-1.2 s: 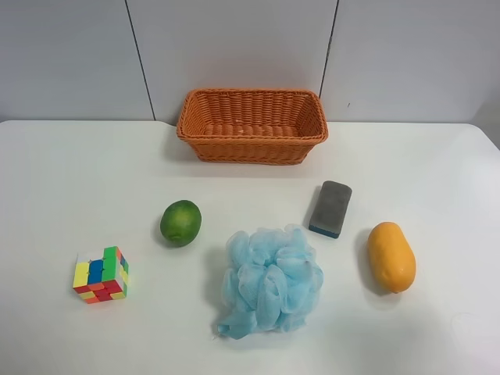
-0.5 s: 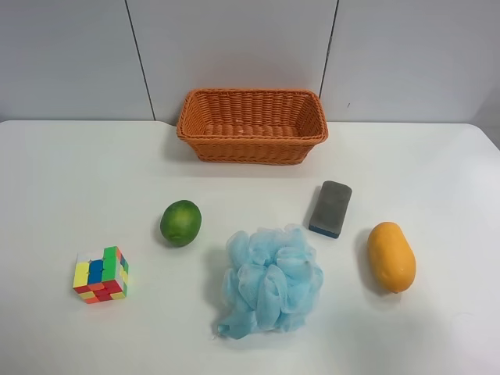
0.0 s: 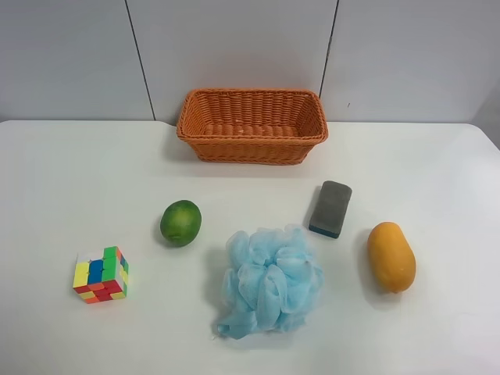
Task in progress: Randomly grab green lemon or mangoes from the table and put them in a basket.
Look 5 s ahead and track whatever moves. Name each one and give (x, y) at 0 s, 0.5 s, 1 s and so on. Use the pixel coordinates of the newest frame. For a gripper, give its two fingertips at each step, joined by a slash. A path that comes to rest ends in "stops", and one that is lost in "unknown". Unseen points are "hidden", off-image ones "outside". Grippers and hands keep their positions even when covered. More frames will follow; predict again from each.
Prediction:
yellow mango: (391, 257) (391, 257) (391, 257) (391, 257) (396, 256) (376, 179) (355, 103) (308, 87) (270, 110) (270, 112) (262, 125)
black robot gripper: outside (404, 239)/(475, 240) (392, 248)/(458, 249) (370, 264)/(429, 264) (377, 263)/(418, 261) (357, 185)/(397, 185) (336, 107)/(375, 109) (291, 93)/(326, 94) (255, 118)/(287, 116) (254, 120)/(286, 117) (247, 115)/(297, 114)

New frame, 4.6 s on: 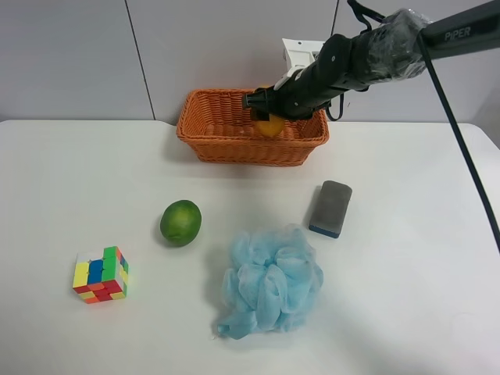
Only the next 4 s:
yellow mango: (270, 112) (259, 129) stops
black robot gripper: (254, 120)/(286, 117) (246, 113)/(301, 111) (256, 89)/(311, 81) (307, 54)/(363, 42) (413, 12)/(472, 0) outside outside outside outside

